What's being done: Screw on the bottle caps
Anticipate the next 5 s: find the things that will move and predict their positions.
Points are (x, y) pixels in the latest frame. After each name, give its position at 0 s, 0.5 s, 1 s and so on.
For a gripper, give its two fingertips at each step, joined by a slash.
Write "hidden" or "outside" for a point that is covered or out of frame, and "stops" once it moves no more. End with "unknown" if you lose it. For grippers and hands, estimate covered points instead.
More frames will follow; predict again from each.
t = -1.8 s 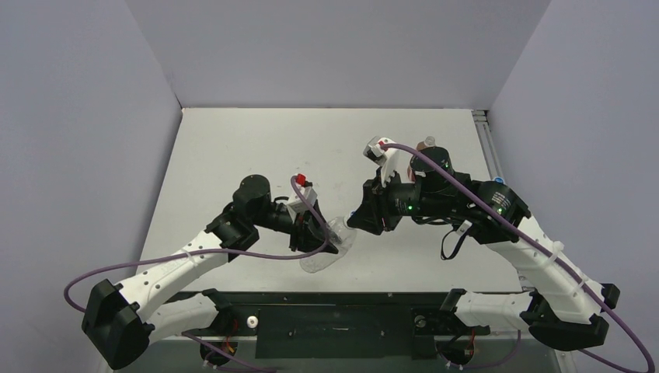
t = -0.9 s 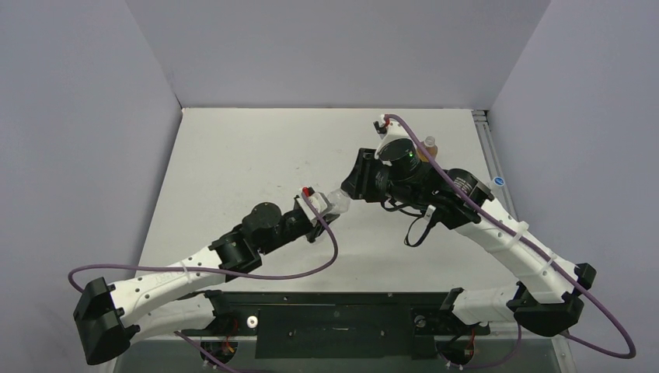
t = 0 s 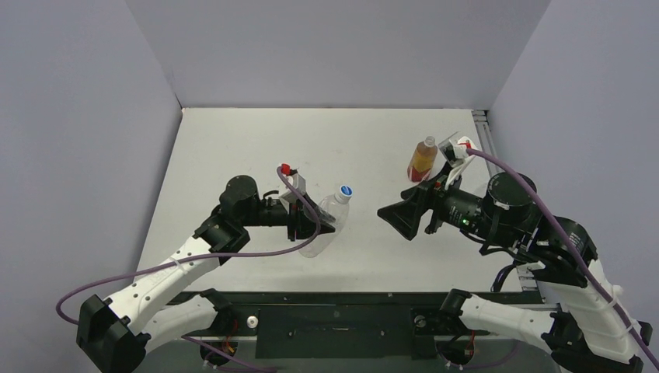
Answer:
clear plastic bottle: (325, 223) (325, 233) (325, 241) (325, 243) (328, 240) (333, 218) (333, 209) (330, 223) (327, 238) (326, 243) (337, 228)
blue bottle cap: (345, 192) (346, 202) (347, 209) (349, 211) hidden hidden (350, 177) (352, 189) (351, 203) (352, 207) hidden
robot's left gripper: (335, 222)/(335, 226) (334, 238)/(333, 242) (337, 242)/(335, 245) (338, 244)/(337, 248) (341, 239)/(340, 243) (346, 211)/(348, 214) (340, 202)/(342, 205) (342, 229)/(341, 232) (338, 242)/(336, 246) (338, 246)/(336, 249) (349, 226)/(349, 230)
robot's right gripper: (378, 208)/(396, 195) (355, 218)/(367, 205) (348, 215)/(356, 206) (345, 216)/(350, 209) (345, 210)/(350, 206) (354, 185)/(361, 185) (355, 175)/(382, 175) (369, 210)/(387, 192) (351, 221)/(364, 203) (345, 214)/(351, 205) (349, 196)/(355, 193)

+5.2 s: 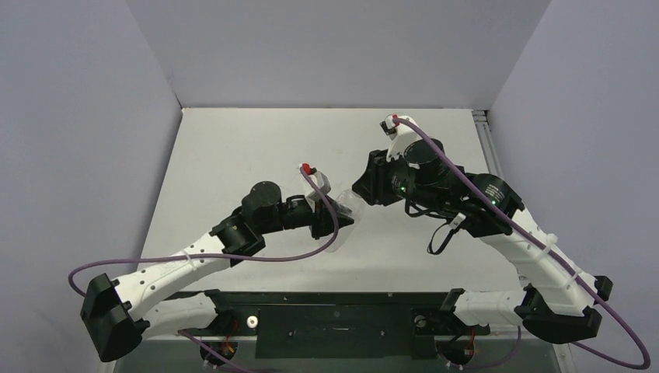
clear plastic bottle: (344, 218) (348, 204) (348, 204) (353, 204) (361, 205) hidden hidden hidden hidden hidden hidden
robot's left gripper: (352, 214)/(353, 217) (356, 202)/(358, 205) (355, 196)/(358, 199) (356, 200)/(358, 203) (339, 191)/(361, 216) (310, 185)/(333, 206) stops
robot's right gripper: (355, 186)/(361, 184) (364, 176)/(371, 177) (356, 180)/(373, 180) (360, 179)/(369, 180) (391, 188)/(399, 189) (450, 204)/(457, 207) (456, 208)/(463, 211) (460, 210)/(466, 214) (469, 212)/(476, 216) (466, 210)/(480, 220) (464, 209)/(480, 222)

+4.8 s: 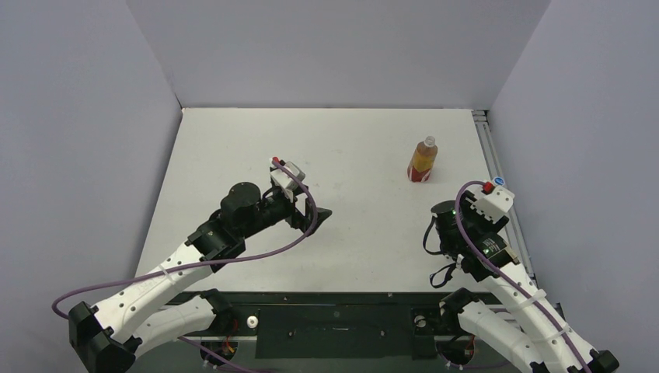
white bottle cap: hidden hidden hidden (439, 211) (439, 211) (439, 211) (439, 211) (439, 211) hidden hidden (368, 219)
robot's left gripper: (309, 188)/(330, 209) (310, 189)/(331, 210) (312, 189)/(333, 210) (352, 184)/(371, 206) (412, 191)/(417, 211) (433, 201)/(435, 219) (439, 203)/(444, 218) (439, 201)/(449, 216) (440, 209)/(441, 209) (416, 209)/(417, 210) (364, 206)/(368, 210)
robot's right gripper: (465, 209)/(480, 221) (462, 209)/(479, 222) (459, 206)/(479, 221) (470, 175)/(492, 194) (475, 173)/(499, 191) (469, 172)/(495, 189) (457, 169)/(483, 183) (451, 166)/(477, 180) (447, 168)/(472, 181) (444, 171)/(470, 184) (428, 156)/(453, 167)

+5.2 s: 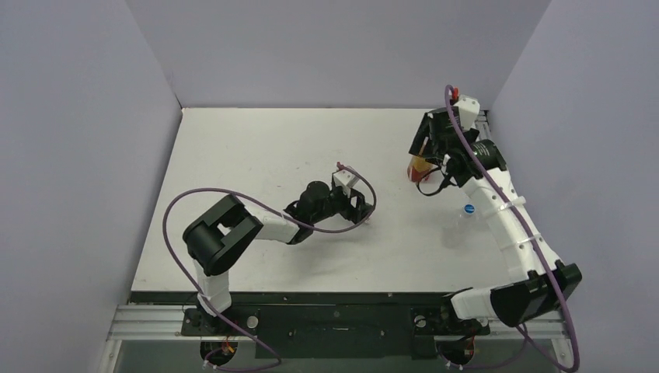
amber drink bottle: (422, 161) (422, 161) (422, 161) (422, 161) (421, 160) (416, 160) (397, 164) (369, 170) (341, 173) (330, 173) (310, 167)
robot's left gripper: (359, 193)/(373, 206) (340, 170)/(362, 185) (317, 165)/(342, 181) (315, 170)/(339, 186) (314, 171)/(338, 187) (308, 170)/(333, 185) (308, 168)/(331, 185) (323, 168)/(343, 189) (331, 165)/(348, 189) (334, 168)/(345, 185) (320, 174)/(330, 185)
robot's right gripper: (421, 147)/(445, 157) (420, 132)/(441, 140) (419, 138)/(433, 143) (425, 140)/(435, 144) (427, 139)/(432, 141) (420, 139)/(426, 141) (400, 143)/(405, 144) (376, 145)/(381, 146) (352, 152)/(358, 152) (343, 155)/(349, 155) (340, 154)/(362, 155)

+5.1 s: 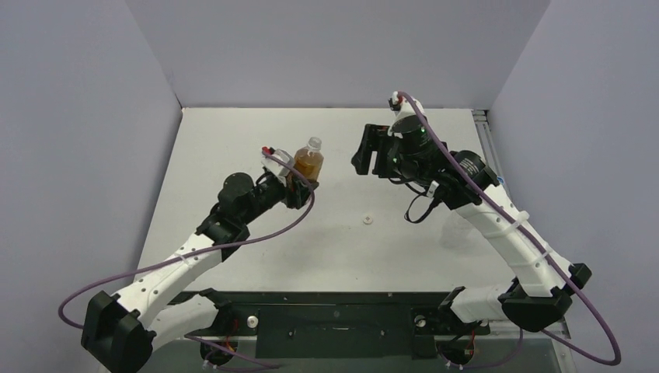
amber drink bottle: (306, 166) (286, 176) (284, 184) (285, 189) (296, 198) (310, 216) (316, 228) (317, 229) (321, 231) (324, 230) (325, 224)
white bottle cap: (368, 219) hidden hidden hidden hidden hidden (344, 206) (341, 207) stops
robot's left gripper: (306, 171)/(317, 181) (283, 183)/(295, 191) (284, 189)/(296, 198) (284, 191)/(295, 200) (296, 200)/(305, 210) (317, 222)/(320, 235) (323, 229)/(323, 244) (323, 229)/(324, 245) (326, 232)/(327, 248) (329, 233)/(329, 248) (329, 223)/(333, 238)
robot's right gripper: (353, 160)/(375, 161) (360, 192)/(378, 193) (362, 215)/(374, 215) (363, 218)/(370, 219) (365, 212)/(371, 213) (355, 182)/(360, 181) (342, 202)/(345, 201) (341, 204)/(343, 203) (338, 210)/(341, 208) (338, 214)/(342, 211) (338, 207)/(342, 204)

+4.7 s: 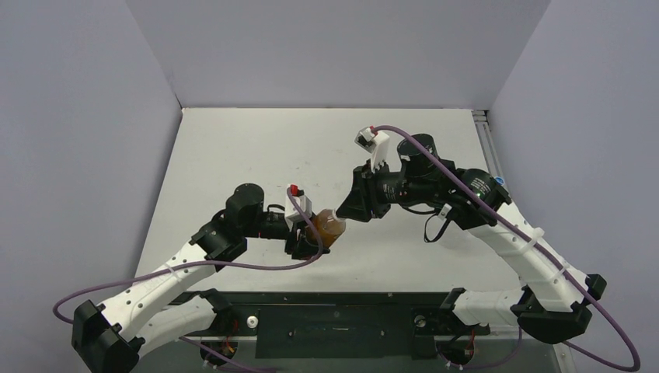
amber drink bottle: (325, 229) (325, 220) (325, 214) (325, 208) (328, 205) (330, 204) (332, 202) (327, 214) (324, 225) stops
white bottle cap: (339, 216) (339, 207) (337, 199) (335, 194) (337, 191) hidden (341, 184) (338, 190) (335, 202) stops
robot's left gripper: (330, 231)/(331, 247) (327, 217)/(333, 233) (324, 212)/(331, 226) (321, 205)/(330, 218) (326, 202)/(335, 215) (330, 200)/(339, 214) (334, 201)/(342, 214) (333, 213)/(337, 228) (333, 225)/(334, 240) stops
robot's right gripper: (338, 213)/(342, 210) (338, 203)/(344, 201) (336, 197)/(343, 196) (333, 191)/(340, 190) (336, 187)/(343, 186) (338, 186)/(349, 185) (339, 183)/(362, 180) (351, 194)/(362, 185) (334, 202)/(345, 189) (332, 203)/(342, 192) (332, 203)/(337, 198)

